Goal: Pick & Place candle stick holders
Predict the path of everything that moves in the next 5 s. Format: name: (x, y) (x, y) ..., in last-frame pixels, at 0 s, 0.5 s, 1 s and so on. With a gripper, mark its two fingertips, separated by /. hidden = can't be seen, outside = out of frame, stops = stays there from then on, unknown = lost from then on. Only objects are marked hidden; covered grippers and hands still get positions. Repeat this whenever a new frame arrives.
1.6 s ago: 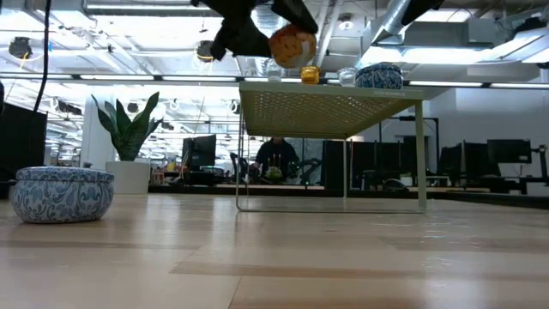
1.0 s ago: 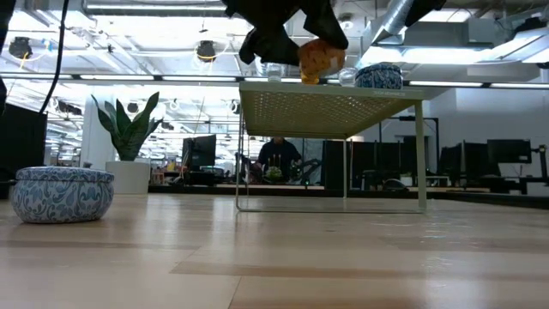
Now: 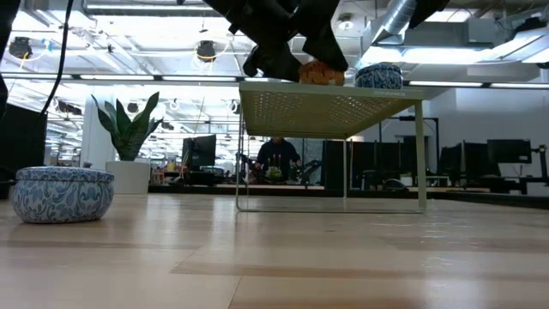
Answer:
light blue floral candle tin: (63, 195) (63, 195) (63, 195) (63, 195) (63, 195) (59, 195) (42, 194) (24, 194) (10, 193) (11, 192) (31, 167)
robot's left gripper: (319, 82)/(347, 68) (319, 83)/(347, 70) (319, 76)/(351, 62) outside (129, 53)/outside (123, 144)/(65, 111) (112, 204)/(53, 205) (89, 151)/(30, 116) (55, 179)/outside (47, 208)/outside (47, 198)/outside

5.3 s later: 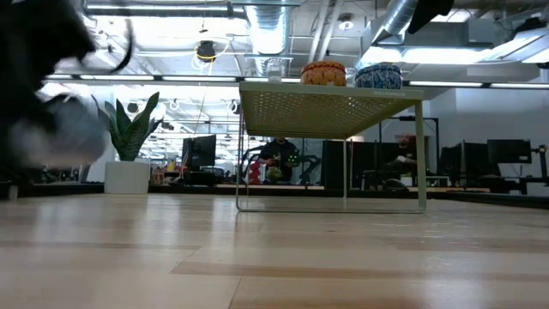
light blue floral candle tin: (58, 132) (208, 36) (256, 55) (266, 64) (267, 67) (268, 69) (271, 72) stops
robot's left gripper: (87, 160)/(47, 135) (218, 47)/(223, 24) (270, 68)/(281, 47) (271, 77)/(285, 58) (271, 79)/(286, 61) (272, 85)/(288, 68) (274, 82)/(291, 64) (266, 48)/(279, 25) outside outside (139, 19)/(139, 18)
robot's right gripper: (410, 33)/(410, 33) (410, 33)/(410, 33) (410, 33)/(410, 33) (410, 33)/(410, 33) (410, 33)/(410, 33) (410, 33)/(410, 33) (410, 33)/(410, 33) (409, 32)/(409, 32) outside outside (434, 24)/(434, 24)

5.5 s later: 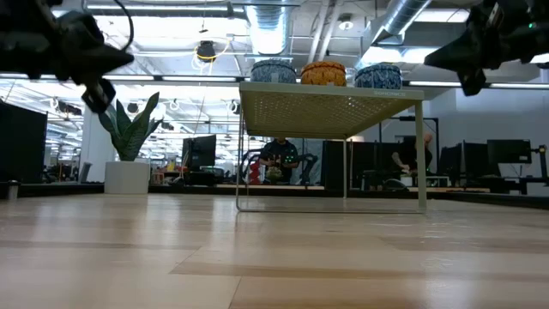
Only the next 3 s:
robot's left gripper: (132, 60)/(132, 59) (138, 74)/(138, 74) (140, 81)/(139, 81) (141, 91)/(141, 90) (142, 91)/(141, 90) (140, 67)/(139, 67) (140, 66)/(140, 65)
robot's right gripper: (425, 59)/(425, 59) (416, 103)/(416, 103) (416, 116)/(416, 116) stops

